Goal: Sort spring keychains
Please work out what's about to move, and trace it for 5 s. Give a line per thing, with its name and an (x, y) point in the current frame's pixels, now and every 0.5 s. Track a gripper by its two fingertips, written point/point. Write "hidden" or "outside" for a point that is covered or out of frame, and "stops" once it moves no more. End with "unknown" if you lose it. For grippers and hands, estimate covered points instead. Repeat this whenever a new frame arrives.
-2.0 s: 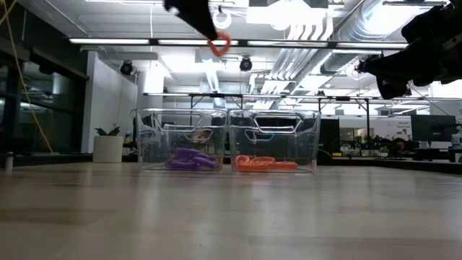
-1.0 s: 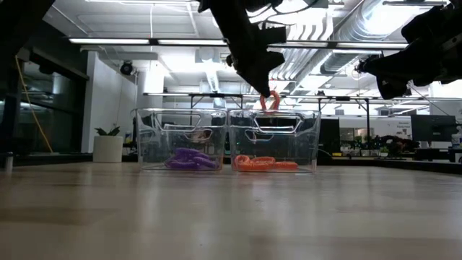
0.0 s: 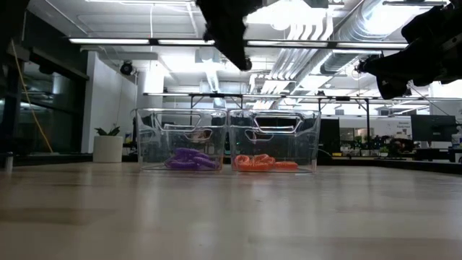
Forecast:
purple spring keychain: hidden hidden hidden hidden hidden hidden hidden hidden (10, 145) (82, 66) (126, 69)
robot's left gripper: (247, 59)/(249, 59) (195, 37)/(195, 37) (115, 47)/(115, 47) (10, 85)/(10, 85) outside outside outside outside outside (74, 64)/(74, 64) (153, 39)/(153, 39)

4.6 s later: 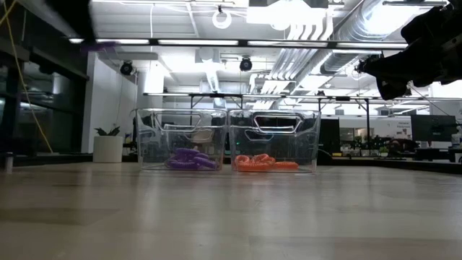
purple spring keychain: (100, 46) (133, 75) (166, 103) (181, 145) (183, 151) stops
robot's left gripper: (94, 47)/(94, 47) (163, 47)/(163, 47) (181, 92)/(181, 92) (180, 102)/(186, 103) (176, 84)/(178, 84) (149, 58)/(149, 58) (45, 50)/(45, 50) outside outside outside outside

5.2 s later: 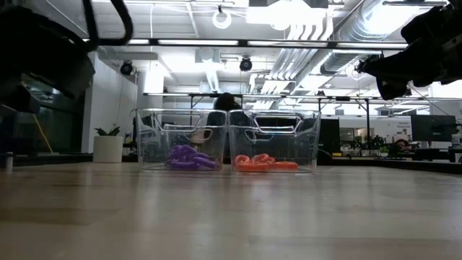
purple spring keychain: hidden hidden (155, 64) (182, 82) (193, 91) (194, 93) (188, 118) (180, 153) stops
robot's left gripper: outside (60, 88)/(60, 88) (148, 53)/(149, 53) (186, 76)/(186, 76) (190, 84)/(190, 84) (189, 88)/(190, 88) (188, 88)/(192, 87) (201, 69)/(201, 69) (219, 62)/(219, 62) (159, 55)/(159, 55) (105, 37)/(105, 37)

